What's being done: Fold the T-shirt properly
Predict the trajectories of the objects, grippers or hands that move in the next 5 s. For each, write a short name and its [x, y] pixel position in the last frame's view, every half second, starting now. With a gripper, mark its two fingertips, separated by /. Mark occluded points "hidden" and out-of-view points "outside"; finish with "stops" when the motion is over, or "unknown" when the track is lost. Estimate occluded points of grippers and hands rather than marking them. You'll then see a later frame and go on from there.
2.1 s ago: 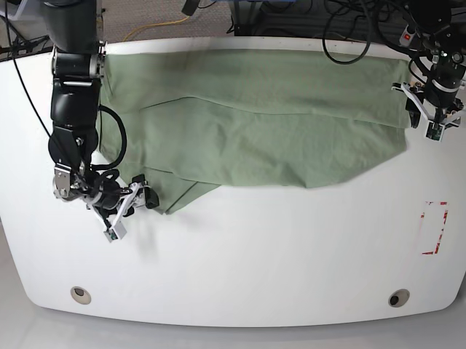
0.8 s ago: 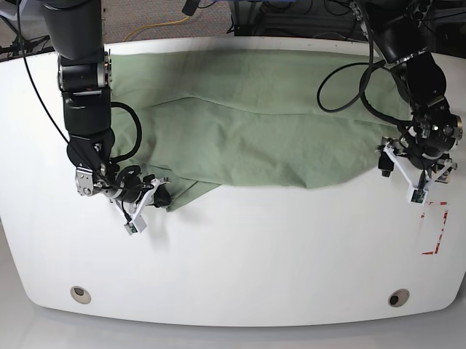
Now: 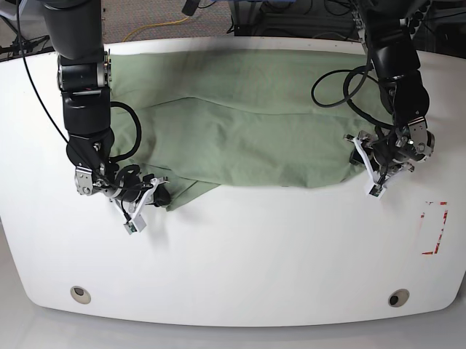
robot's left gripper: [367, 172]/[353, 166] [372, 173]/[370, 171] [350, 150]/[340, 140] [382, 189]/[359, 174] [386, 188]/[364, 177] [379, 165]/[359, 152] [377, 164]/[357, 147] [367, 188]/[346, 176] [344, 172]/[324, 160] [339, 176]/[337, 174] [356, 193]/[344, 183]

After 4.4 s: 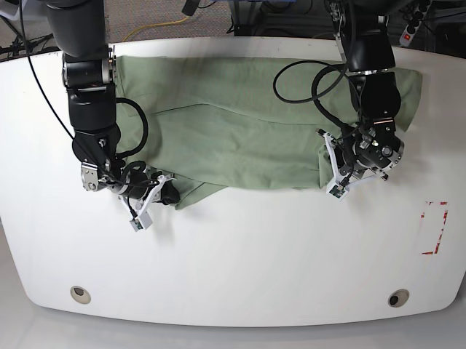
green T-shirt: [252, 121] [252, 121] [253, 121] [253, 121] [256, 123] [260, 125] [262, 125] [262, 125] [262, 125] [261, 124] [258, 123]
robot's left gripper: [334, 167]/[331, 166] [347, 194]/[344, 191] [353, 182]/[330, 165] [338, 170]/[333, 167] [345, 194]/[345, 193] [372, 210]/[371, 210] [402, 218]/[380, 204] [419, 193]/[398, 187] [396, 187]/[377, 182] [378, 177]/[376, 176] [362, 165]/[361, 164]
robot's right gripper: [174, 199]/[173, 199] [174, 198]/[173, 198] [174, 198]/[173, 198] [174, 198]/[173, 198] [172, 193]/[171, 193] [174, 191]/[173, 192] stops

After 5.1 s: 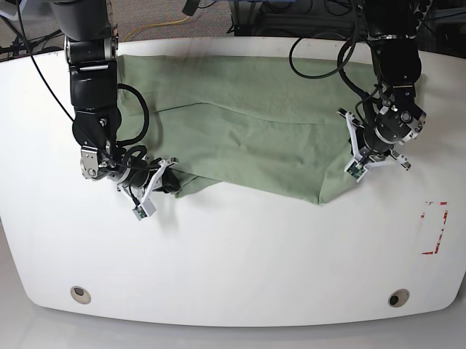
green T-shirt: [258, 123] [259, 124] [261, 125] [261, 125] [261, 124] [258, 127] [255, 130] [255, 131] [255, 131] [255, 131] [253, 136]
robot's left gripper: [358, 162]/[356, 160] [370, 187]/[349, 172] [393, 206]/[372, 198] [380, 201]/[360, 195] [374, 193]/[373, 193] [371, 212]/[370, 211] [392, 215]/[375, 205] [384, 200]/[366, 193] [370, 200]/[355, 195] [364, 196]/[363, 196] [375, 219]/[374, 219]
robot's right gripper: [175, 188]/[174, 189] [175, 188]/[174, 189] [176, 185]/[175, 185] [176, 185]/[175, 185] [176, 185]/[175, 185] [166, 205]/[165, 206] [155, 214]/[155, 215] [156, 208]/[155, 208] [161, 208]/[161, 209] [163, 208]/[162, 209] [159, 220]/[158, 221]

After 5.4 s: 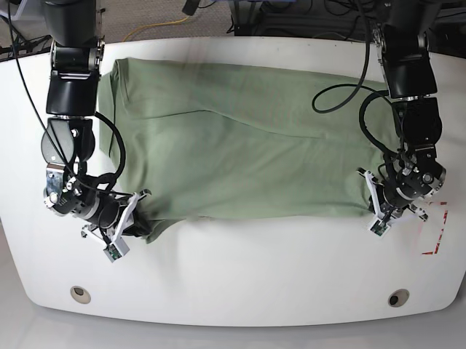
green T-shirt: [248, 143] [248, 130] [254, 115] [255, 108] [253, 105] [253, 105] [253, 105] [253, 107] [255, 118] [257, 123] [257, 123]
robot's left gripper: [372, 214]/[371, 213] [374, 196]/[374, 195] [377, 163]/[377, 162] [384, 131]/[383, 130] [390, 132]/[377, 119] [403, 156]/[378, 137] [418, 170]/[393, 159] [401, 138]/[380, 130] [405, 131]/[384, 123] [444, 138]/[416, 137] [428, 123]/[403, 127]
robot's right gripper: [144, 230]/[143, 230] [134, 197]/[133, 198] [144, 145]/[143, 146] [132, 114]/[131, 115] [141, 95]/[122, 103] [145, 115]/[123, 122] [159, 112]/[136, 119] [152, 106]/[143, 108] [140, 151]/[131, 152] [137, 165]/[128, 166] [137, 162]/[129, 164]

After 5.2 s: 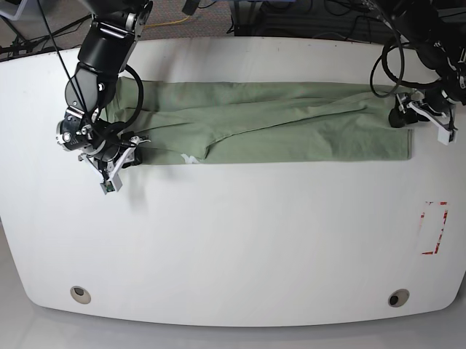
green T-shirt: [257, 123] [258, 122] [246, 123] [225, 123] [217, 123] [212, 124] stops
robot's left gripper: [421, 126]/[398, 131] [405, 126]/[399, 127] [389, 140]/[387, 139] [288, 158]/[287, 157] [257, 150]/[255, 149] [249, 150]/[233, 128] [283, 179]/[260, 154] [293, 149]/[280, 136] [291, 142]/[274, 124] [251, 122]/[242, 101] [252, 151]/[241, 127]

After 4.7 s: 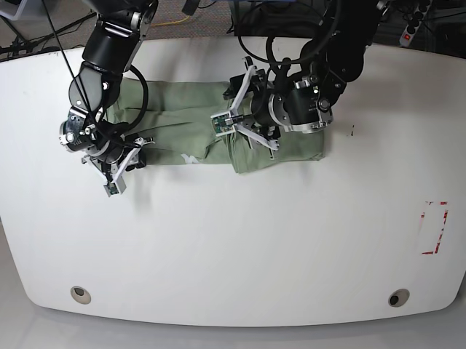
green T-shirt: [210, 124] [210, 124] [210, 124] [210, 124] [210, 124] [210, 124] [212, 124] [213, 127] [221, 135] [243, 143] [249, 147]
robot's left gripper: [232, 128]/[224, 103] [271, 160]/[258, 139] [225, 117]/[219, 93] [309, 159]/[293, 141] [336, 145]/[320, 136] [311, 127]/[306, 125] [319, 127]/[315, 124] [321, 124]/[317, 122] [310, 133]/[306, 131] stops
robot's right gripper: [141, 165]/[132, 167] [140, 166]/[131, 168] [141, 171]/[132, 173] [131, 181]/[101, 182] [86, 143]/[63, 136] [106, 131]/[87, 123] [138, 137]/[120, 132] [128, 136]/[127, 136] [152, 160]/[151, 161] [242, 154]/[241, 155] [267, 157]/[265, 157]

